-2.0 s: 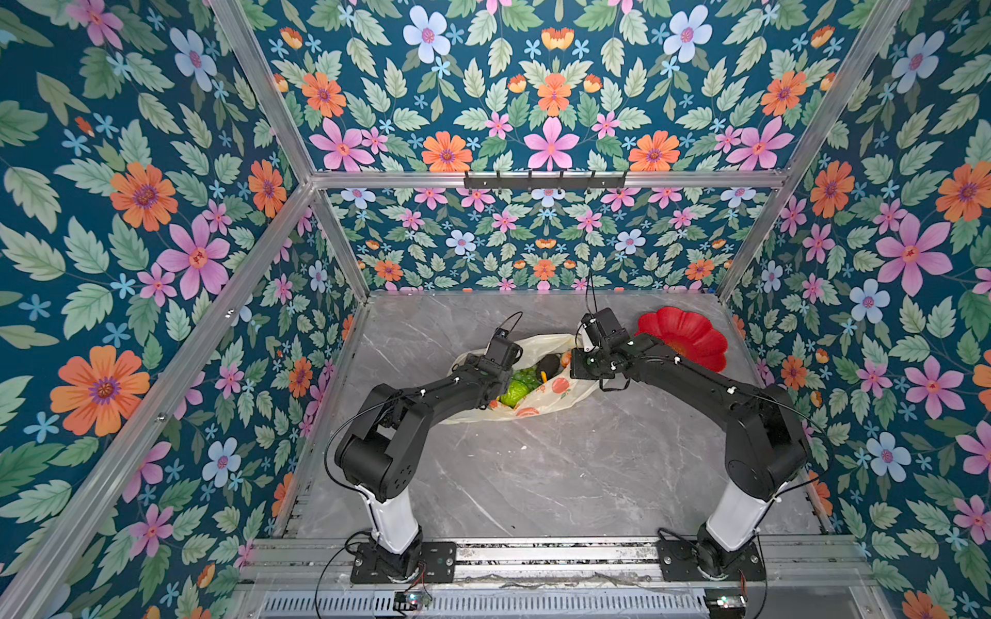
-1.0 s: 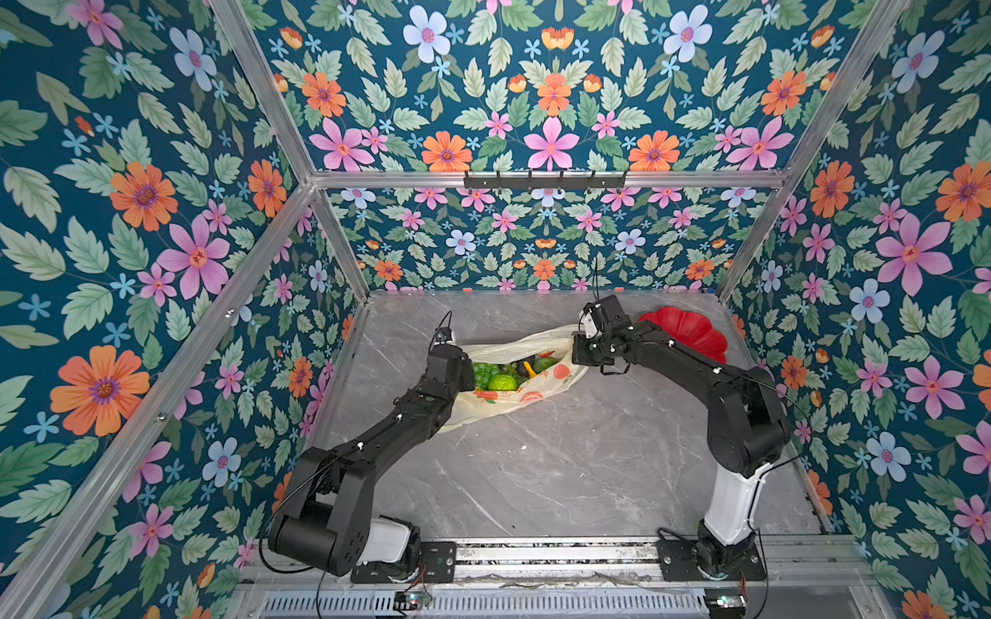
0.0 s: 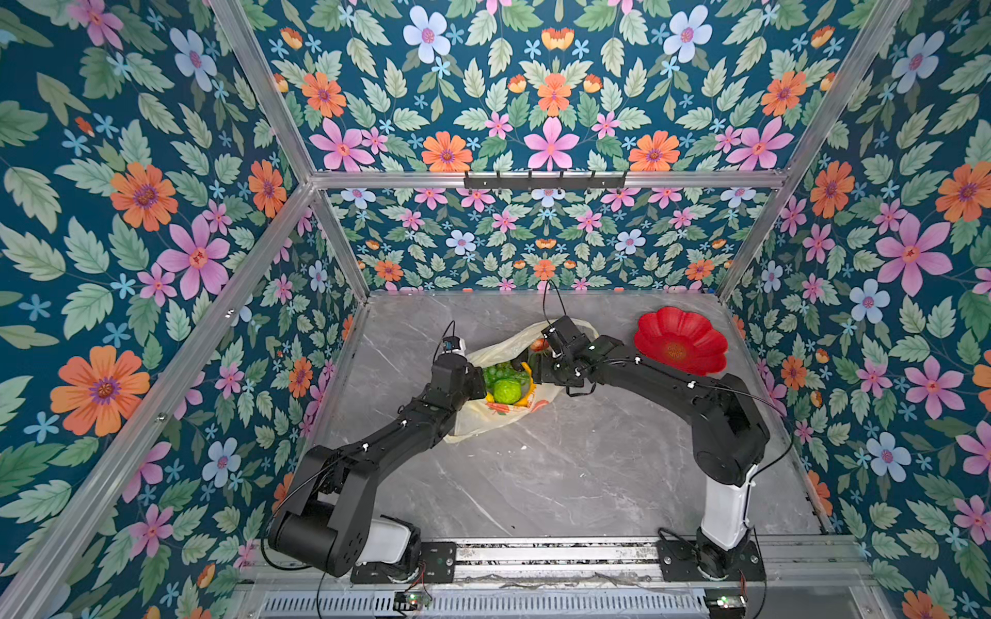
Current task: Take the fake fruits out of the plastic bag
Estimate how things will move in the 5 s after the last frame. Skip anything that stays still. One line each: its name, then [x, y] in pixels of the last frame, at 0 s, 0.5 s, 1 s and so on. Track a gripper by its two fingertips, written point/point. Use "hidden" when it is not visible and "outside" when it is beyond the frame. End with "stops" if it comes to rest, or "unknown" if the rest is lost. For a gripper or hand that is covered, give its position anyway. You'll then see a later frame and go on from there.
robot's right gripper: [534, 373]/[562, 375] [561, 395]/[567, 395] [552, 387]/[567, 387] [524, 393]/[545, 391] [522, 420]/[538, 417] [517, 413]/[537, 410] [595, 367]/[621, 373] [667, 362]/[684, 384] [690, 368]/[701, 392] [684, 370]/[690, 385] [681, 376]/[682, 378]

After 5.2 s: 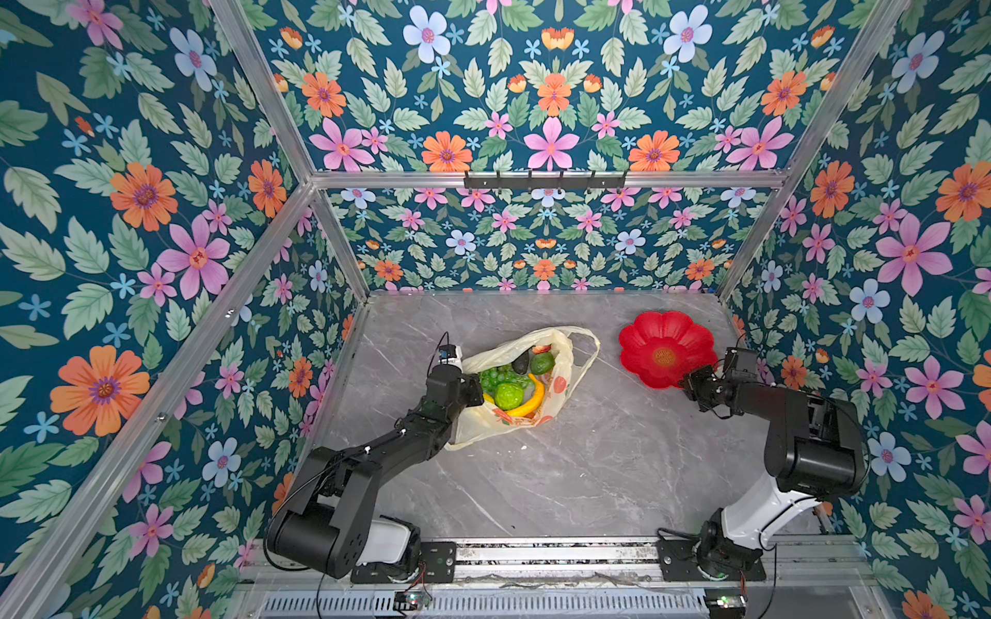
cream printed plastic bag: [519, 387] [519, 387] [519, 387] [519, 387] [519, 387] [519, 387] [522, 385] [526, 387] [534, 390] [542, 391] [543, 390]
red flower-shaped bowl: [666, 348] [644, 371] [623, 418] [619, 450] [621, 457] stops
dark green round fruit: [542, 362] [542, 362] [542, 362] [542, 362] [542, 362] [542, 362] [542, 362] [543, 363] [552, 365] [561, 366] [562, 365]
bright green bumpy fruit: [508, 395] [508, 395] [508, 395] [508, 395] [508, 395] [508, 395] [512, 395] [514, 395] [526, 397] [538, 399] [540, 398]
black avocado: [522, 364] [522, 364] [522, 364] [522, 364] [522, 364] [522, 364] [522, 364] [525, 365] [535, 368] [544, 369] [545, 368]
green grape bunch: [499, 378] [499, 378] [499, 378] [499, 378] [499, 378] [499, 378] [505, 378] [508, 378] [519, 381] [528, 383] [528, 382]
yellow banana: [530, 399] [530, 399] [530, 399] [530, 399] [530, 399] [530, 399] [532, 399] [534, 399] [545, 401] [557, 401] [561, 399]
robot's left gripper: [475, 377]/[476, 376] [474, 376]/[475, 376] [473, 375]/[474, 375] [473, 375]/[474, 375] [474, 375]/[474, 375] [476, 375]/[477, 375] [486, 376]/[486, 376] [485, 375]/[486, 375] [504, 379]/[504, 379] stops
robot's right gripper: [680, 382]/[681, 383] [666, 403]/[667, 405] [648, 450]/[649, 451] [650, 485]/[651, 487] [652, 471]/[667, 490] [669, 441]/[693, 467] [582, 381]/[612, 387] [523, 363]/[546, 363] [561, 379]/[584, 382] [562, 365]/[582, 372] [560, 355]/[579, 368]

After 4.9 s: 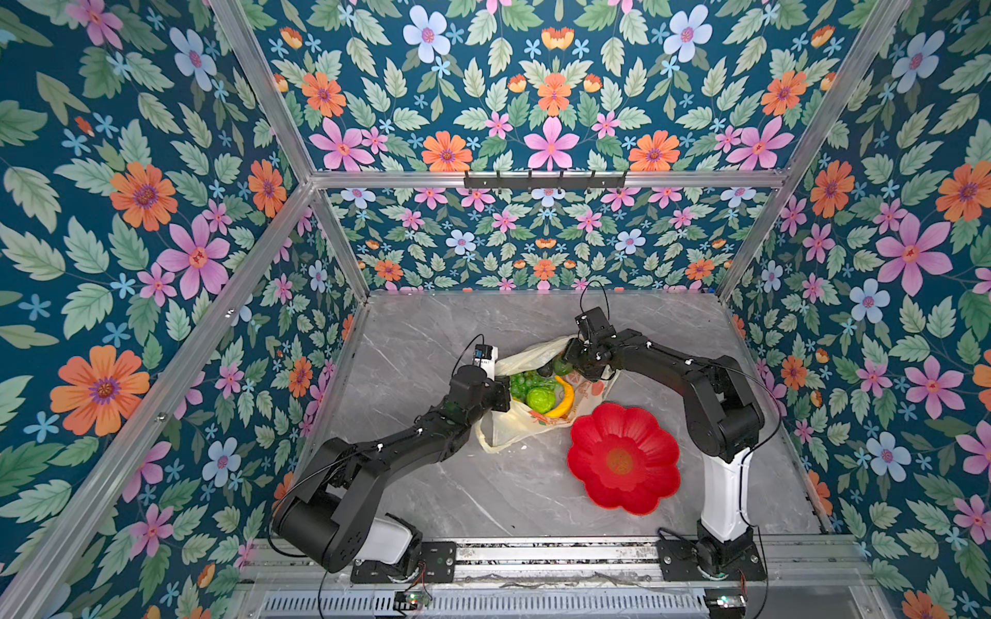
dark green round fruit: [562, 365] [562, 365] [563, 362] [574, 377] [595, 411] [611, 432] stops
robot's right gripper: [563, 358]/[581, 370] [556, 355]/[573, 368] [559, 355]/[572, 364] [556, 375]/[571, 381] [596, 419]/[614, 423] [608, 436]/[625, 440] [604, 436]/[622, 440] [600, 435]/[624, 439] [601, 424]/[627, 429] [561, 390]/[586, 395] [532, 391]/[559, 396]

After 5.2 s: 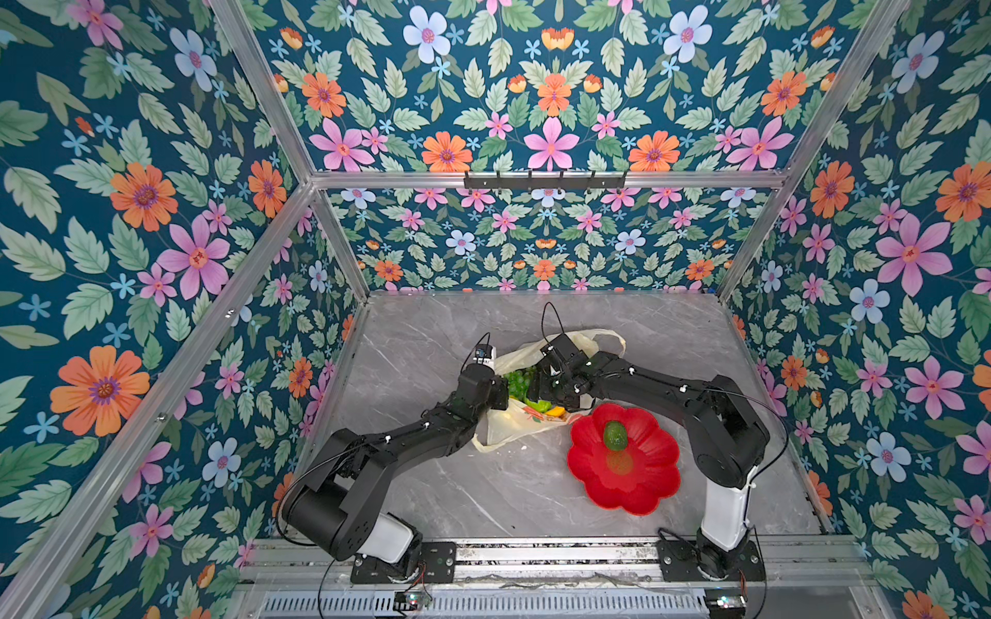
bright green bumpy fruit: [540, 398] [539, 398] [543, 394] [565, 401] [593, 424] [619, 460] [631, 459] [636, 453] stops
robot's right gripper: [529, 393]/[556, 399] [526, 393]/[550, 398] [532, 387]/[555, 391] [551, 386]/[575, 390] [588, 420]/[613, 424] [609, 455]/[633, 462] [629, 455]/[654, 465] [627, 445]/[650, 456] [624, 433]/[646, 444] [623, 432]/[651, 446] [624, 433]/[656, 449]

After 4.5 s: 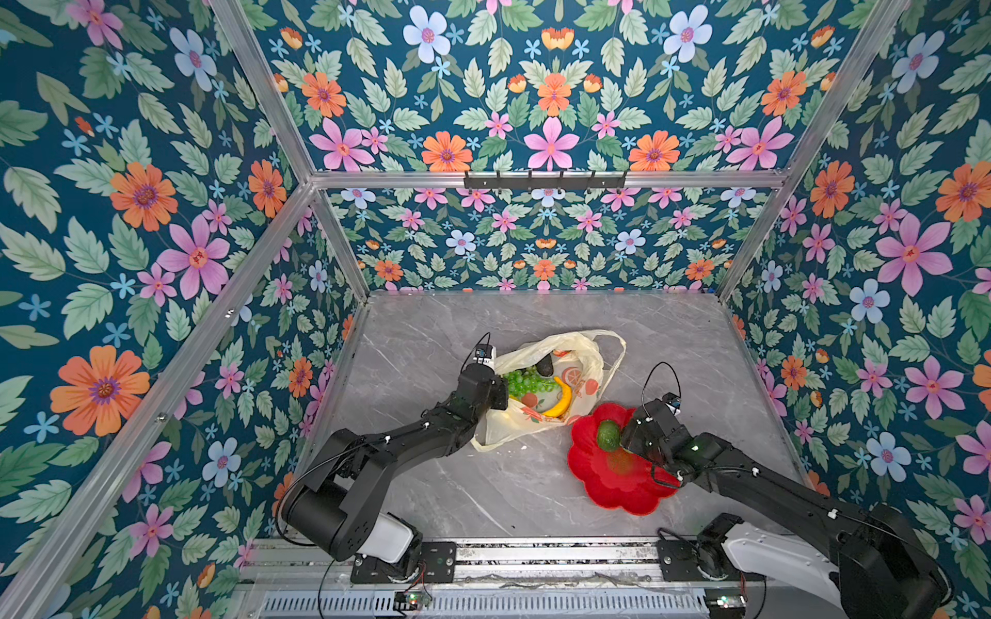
black avocado: [543, 365] [543, 365] [543, 365] [543, 365] [543, 365] [543, 365] [543, 365] [543, 364] [545, 367] [548, 377] [574, 414]
robot's right gripper: [623, 432]/[651, 446] [624, 433]/[656, 448] [620, 418]/[654, 433] [565, 383]/[595, 386] [545, 372]/[564, 372] [540, 366]/[556, 366] [539, 364]/[553, 364] [539, 365]/[553, 364] [541, 363]/[553, 363] [545, 387]/[558, 386] [570, 425]/[583, 422]

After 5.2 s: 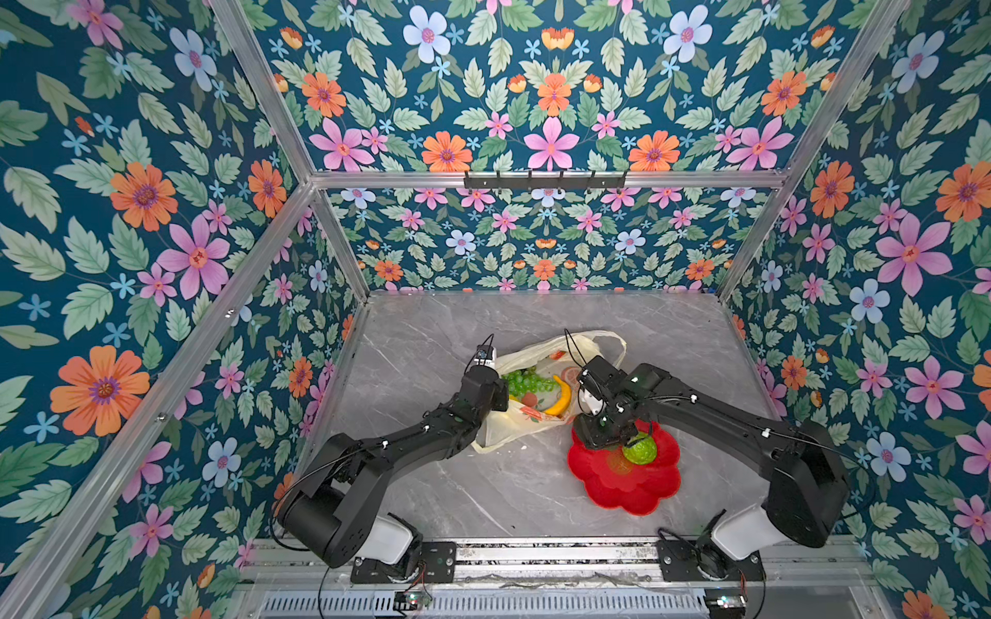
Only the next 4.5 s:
black avocado: [588, 432] [619, 467] [626, 474] stops
robot's right gripper: [587, 445]/[601, 442] [618, 482]/[632, 479] [625, 493]/[641, 490] [634, 506]/[651, 504] [631, 510]/[653, 508] [624, 497]/[647, 495] [568, 414]/[589, 413] [532, 375]/[550, 375] [519, 357]/[537, 357] [515, 354]/[536, 355]

